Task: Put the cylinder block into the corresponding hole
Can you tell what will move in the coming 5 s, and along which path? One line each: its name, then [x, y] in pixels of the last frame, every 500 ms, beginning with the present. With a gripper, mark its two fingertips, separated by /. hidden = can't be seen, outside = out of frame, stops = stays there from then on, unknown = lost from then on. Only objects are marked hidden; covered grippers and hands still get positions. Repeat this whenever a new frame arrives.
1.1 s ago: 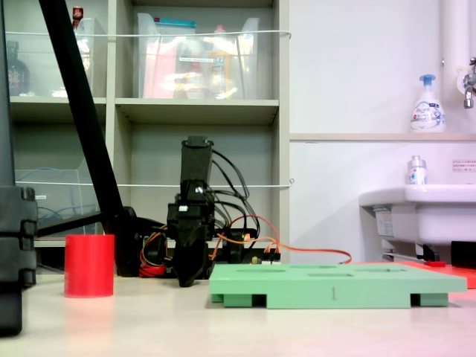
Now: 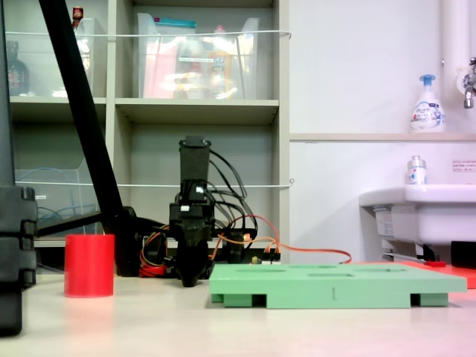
red cylinder block: [89, 266] [89, 266] [89, 266] [89, 266] [89, 266] [84, 267] [86, 268] [86, 269] [91, 269] [111, 253] [182, 191]
black robot gripper: [189, 286]/[189, 283] [166, 264]/[146, 249] [148, 252]/[112, 239] [138, 264]/[97, 254] [120, 268]/[83, 256] [109, 273]/[68, 261] [112, 273]/[67, 262] [108, 274]/[62, 263] [108, 270]/[59, 264] [130, 254]/[78, 251] [209, 194]/[148, 193]

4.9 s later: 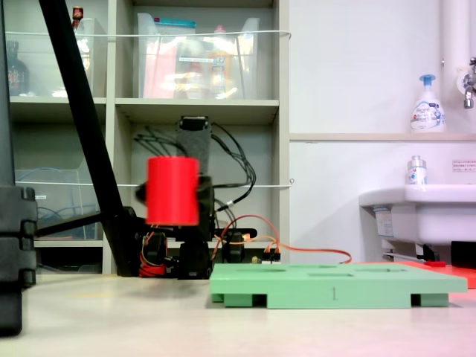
red cylinder block: [173, 191] [218, 190] [236, 230] [261, 245] [261, 258] [258, 263] stops
black robot gripper: [199, 194]/[138, 193] [247, 192]/[189, 192] [266, 230]/[207, 228] [290, 243]/[232, 239] [289, 257]/[232, 254] [286, 255]/[225, 255] [254, 206]/[232, 204] [219, 218]/[215, 213] [184, 271]/[182, 263] [182, 279]/[182, 274] [181, 286]/[181, 283]

